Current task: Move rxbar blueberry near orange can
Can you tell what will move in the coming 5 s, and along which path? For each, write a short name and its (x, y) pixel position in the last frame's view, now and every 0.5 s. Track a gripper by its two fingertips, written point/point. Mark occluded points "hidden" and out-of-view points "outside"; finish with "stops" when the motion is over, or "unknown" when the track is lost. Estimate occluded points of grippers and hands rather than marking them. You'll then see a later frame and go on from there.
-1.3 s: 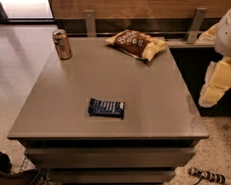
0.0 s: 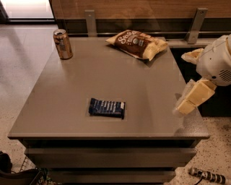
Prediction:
white gripper with yellow fingers: (175, 113)/(182, 57) (157, 115)/(167, 62) (139, 117)/(153, 67) (126, 118)/(142, 71) (122, 120)/(139, 73) (111, 124)/(129, 78) (102, 129)/(119, 82) (99, 125)/(114, 89) (98, 118)/(109, 93) (98, 113)/(105, 96) (98, 112)/(105, 97)

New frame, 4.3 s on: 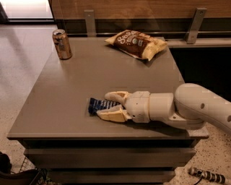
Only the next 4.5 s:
blue rxbar blueberry snack bar: (106, 108) (107, 107) (107, 107) (108, 98) (110, 72) (108, 45) (101, 37) (93, 38) (88, 46) (86, 47)
white gripper with yellow fingers: (98, 113)/(106, 96) (98, 112)/(105, 97) (99, 111)/(104, 98) (100, 102)/(105, 89) (102, 75)/(108, 64) (101, 47)/(105, 37) (94, 39)/(99, 31) (86, 39)/(91, 32) (81, 48)/(87, 40) (79, 48)/(85, 41)

